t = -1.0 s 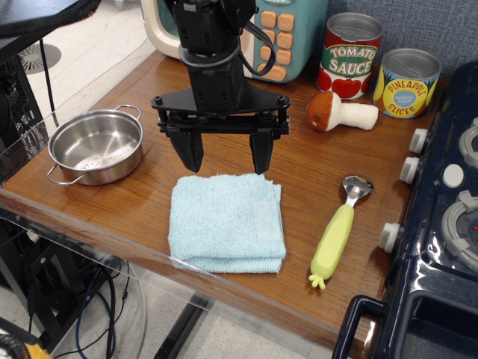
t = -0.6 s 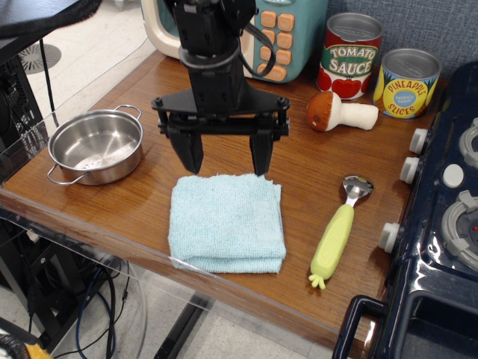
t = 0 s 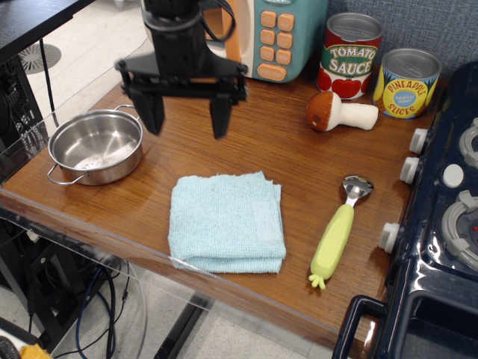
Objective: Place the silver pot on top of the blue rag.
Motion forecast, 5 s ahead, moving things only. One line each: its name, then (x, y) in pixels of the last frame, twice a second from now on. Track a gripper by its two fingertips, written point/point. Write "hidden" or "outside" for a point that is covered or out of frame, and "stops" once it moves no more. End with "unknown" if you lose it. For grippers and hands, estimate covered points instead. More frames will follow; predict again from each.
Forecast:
silver pot: (96, 147) (96, 147) (96, 147) (96, 147) (106, 148) (109, 152) (102, 133) (138, 128) (179, 138) (212, 173) (222, 184)
black robot gripper: (155, 134)/(220, 138) (122, 110)/(182, 118) (121, 132)/(176, 142) (124, 146)/(176, 158) (137, 155)/(165, 163) (144, 159)/(157, 165) (140, 135)/(153, 138) (182, 133)/(196, 137) (223, 150)/(238, 155) (254, 186)/(269, 191) (261, 200)/(273, 206)

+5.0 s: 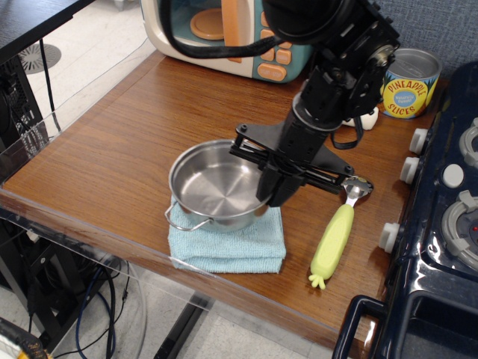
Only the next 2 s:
silver pot: (222, 184) (229, 199) stops
black robot gripper: (261, 200)/(273, 206) (260, 206)/(283, 215) (243, 208)/(301, 228) (244, 173)/(309, 187) (244, 153)/(314, 163)

